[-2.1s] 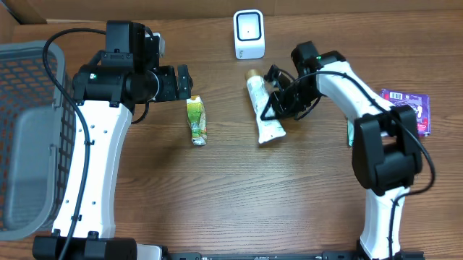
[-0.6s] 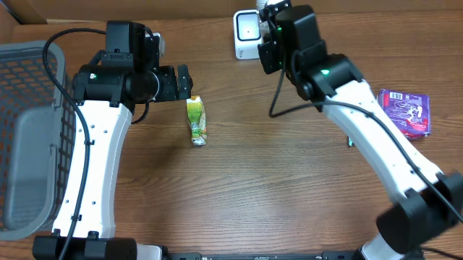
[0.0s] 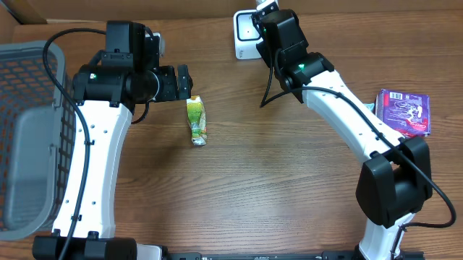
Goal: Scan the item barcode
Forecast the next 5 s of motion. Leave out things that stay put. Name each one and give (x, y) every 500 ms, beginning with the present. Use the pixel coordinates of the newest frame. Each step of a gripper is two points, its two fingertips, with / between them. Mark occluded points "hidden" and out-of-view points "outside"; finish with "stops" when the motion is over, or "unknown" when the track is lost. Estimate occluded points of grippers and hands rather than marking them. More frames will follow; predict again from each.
white tube with gold cap: (264, 6) (263, 9) (262, 10) (266, 13) (273, 20) (261, 35) (270, 12) (344, 84) (339, 105) (362, 106) (360, 107)
teal packet: (361, 123) (361, 123) (361, 123) (361, 123) (361, 123) (361, 123) (361, 123) (361, 123) (361, 123) (375, 123) (381, 123)
purple package: (404, 113) (404, 113) (404, 113) (404, 113) (404, 113) (404, 113) (404, 113) (404, 113) (404, 113) (417, 113) (422, 113)
robot's right gripper: (278, 32)/(280, 30) (277, 35)/(279, 33) (274, 27)/(275, 25) (277, 23)/(278, 21) (287, 25)/(288, 23) (274, 36)/(275, 34) (288, 43)/(290, 42) (342, 93)/(344, 94) (338, 118)/(341, 118) (369, 118)/(371, 118) (358, 112)/(380, 114)

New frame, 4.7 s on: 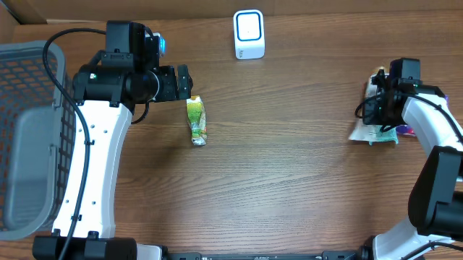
white tube with gold cap: (370, 107) (352, 108) stops
green and yellow pouch: (197, 121) (197, 121) (197, 121) (197, 121) (197, 121) (197, 121) (198, 120) (212, 118) (232, 116) (236, 117) (239, 118)
robot's left gripper: (150, 88)/(188, 84) (150, 88)/(188, 84) (150, 88)/(188, 84) (150, 88)/(188, 84) (150, 88)/(188, 84) (149, 83)/(187, 79) (112, 95)/(146, 77) stops
robot's right gripper: (364, 115)/(379, 116) (355, 112)/(377, 114) (311, 72)/(332, 75) (224, 90)/(250, 87) (206, 106)/(233, 106) (186, 125)/(211, 121) (197, 128)/(210, 126) (209, 125)/(213, 124) (253, 113)/(257, 111) (242, 131)/(258, 118) (224, 136)/(245, 120)

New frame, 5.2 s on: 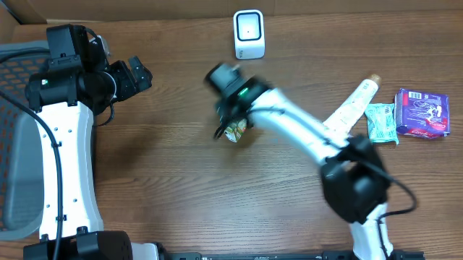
green and yellow pouch: (241, 118) (241, 118) (241, 118) (241, 118) (241, 118) (241, 118) (241, 118) (239, 118) (239, 117) (262, 119) (270, 117)
robot's right gripper: (229, 111)/(256, 102) (259, 95)/(282, 102) (255, 102)/(279, 110) (257, 99)/(281, 108) (262, 101)/(285, 111) (259, 97)/(280, 108) (249, 102)/(268, 115) (241, 105)/(256, 114) (245, 108)/(247, 109) (263, 112)/(264, 112) (258, 111)/(265, 108)

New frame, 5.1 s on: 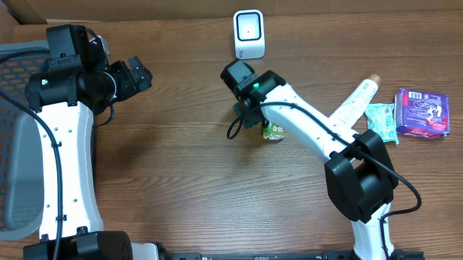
green and yellow pouch: (270, 116) (270, 116) (270, 116) (270, 116) (270, 116) (270, 116) (271, 114) (272, 113) (260, 121) stops
robot's right gripper: (250, 117)/(265, 109) (241, 117)/(263, 109) (284, 84)/(311, 86) (283, 94)/(310, 97) (274, 101)/(297, 104) (263, 112)/(279, 114) (268, 113)/(269, 113) (273, 111)/(276, 110) (249, 123)/(261, 117) (245, 116)/(271, 107) (244, 117)/(270, 113)

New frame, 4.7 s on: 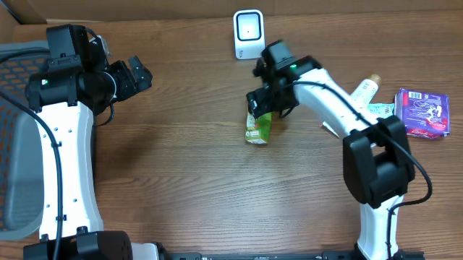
green and yellow pouch: (258, 120) (259, 117) (259, 115) (257, 111) (261, 85) (267, 56) (269, 48) hidden hidden (252, 12) (245, 18)
robot's right gripper: (250, 111)/(275, 104) (247, 117)/(272, 116) (254, 110)/(263, 110) (253, 115)/(254, 115) (261, 72)/(262, 72) (267, 55)/(267, 55) (271, 30)/(272, 30) (260, 4)/(261, 3) (255, 7)/(255, 6) (244, 10)/(244, 9) (245, 17)/(245, 16)

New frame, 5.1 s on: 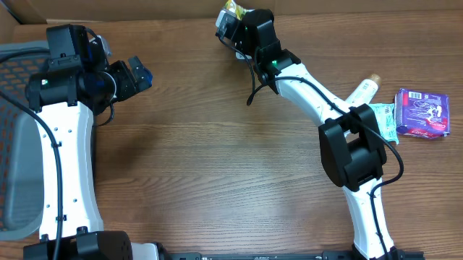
green and yellow pouch: (245, 18) hidden hidden (309, 79) (309, 93) (311, 106) (331, 107) (342, 106) stops
robot's right gripper: (245, 20)/(245, 20) (246, 41)/(247, 40) (284, 55)/(285, 55) (312, 76)/(312, 76) (312, 93)/(313, 93) (309, 105)/(310, 105) (343, 99)/(350, 102) (346, 95)/(365, 104) (354, 57)/(383, 67) (352, 82)/(393, 91) (353, 98)/(399, 108)

